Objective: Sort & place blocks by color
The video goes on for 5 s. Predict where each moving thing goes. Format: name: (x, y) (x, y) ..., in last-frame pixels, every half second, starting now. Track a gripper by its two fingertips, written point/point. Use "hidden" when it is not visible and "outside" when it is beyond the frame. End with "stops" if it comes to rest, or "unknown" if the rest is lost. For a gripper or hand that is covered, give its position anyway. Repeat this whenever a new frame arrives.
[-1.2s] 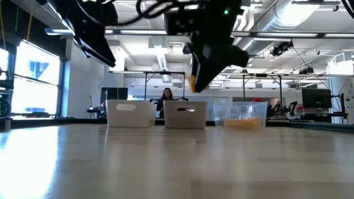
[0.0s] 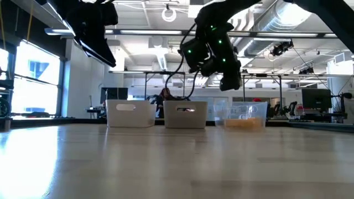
yellow-orange block: hidden (242, 100) (241, 102) (242, 107) (243, 114) stops
robot's left gripper: (115, 66)/(115, 64) (116, 66)/(114, 64) (116, 66)/(114, 64) (116, 66)/(115, 64) (118, 65)/(117, 63) (119, 61)/(118, 58) (112, 65)/(110, 63) (107, 68)/(105, 65) (107, 67)/(105, 65) (107, 67)/(105, 65) (104, 78)/(102, 77)
robot's right gripper: (237, 87)/(237, 82) (244, 102)/(244, 100) (239, 107)/(241, 103) (241, 106)/(244, 101) (211, 84)/(216, 85) (222, 62)/(226, 65) (245, 53)/(247, 59) (260, 54)/(261, 62) (270, 58)/(271, 65) (273, 62)/(273, 69) (270, 60)/(270, 69)

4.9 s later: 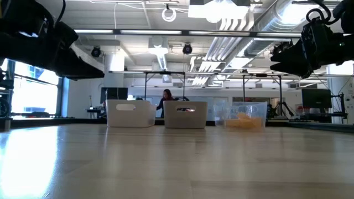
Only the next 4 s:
robot's left gripper: (105, 74)/(103, 73) (99, 87)/(97, 87) (105, 72)/(103, 71) (105, 71)/(104, 68) stops
robot's right gripper: (271, 60)/(270, 68) (269, 52)/(270, 61) (269, 62)/(272, 70) stops

